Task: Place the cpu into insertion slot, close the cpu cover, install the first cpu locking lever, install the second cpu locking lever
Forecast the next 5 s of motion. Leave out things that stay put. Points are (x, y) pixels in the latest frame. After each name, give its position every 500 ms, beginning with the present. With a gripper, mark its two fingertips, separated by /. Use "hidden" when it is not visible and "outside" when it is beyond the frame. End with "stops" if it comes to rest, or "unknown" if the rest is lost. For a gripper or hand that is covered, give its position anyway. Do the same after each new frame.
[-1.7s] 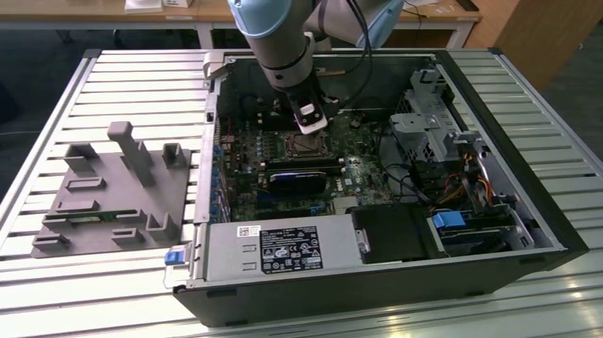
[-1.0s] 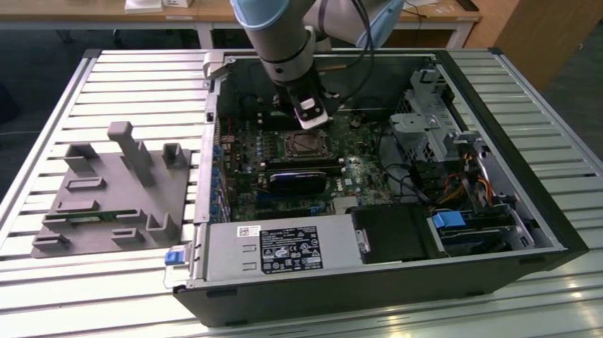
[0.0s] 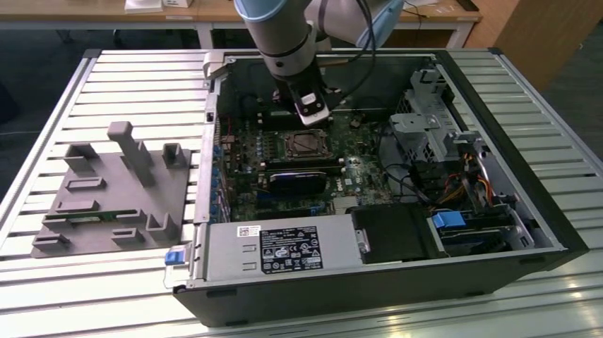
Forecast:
gripper: (313, 126)/(313, 126) (310, 129)/(310, 128) (305, 131)/(305, 131) (302, 132)/(302, 132) (302, 133)/(302, 133) (302, 137)/(302, 137) (303, 135)/(303, 135) (304, 135)/(304, 135) (305, 138)/(305, 138) stops

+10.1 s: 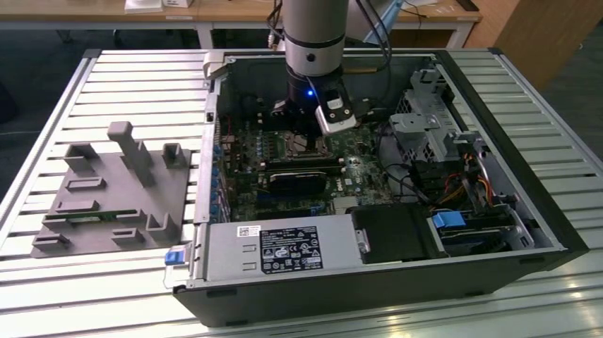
gripper: (311, 151)/(311, 151) (309, 152)/(309, 152) (308, 153)/(308, 153) (307, 153)/(307, 153) (304, 154)/(304, 154) (303, 155)/(303, 155) (300, 155)/(300, 155) (298, 154)/(298, 154) (297, 157)/(297, 157) (294, 157)/(294, 157) (292, 156)/(291, 156)

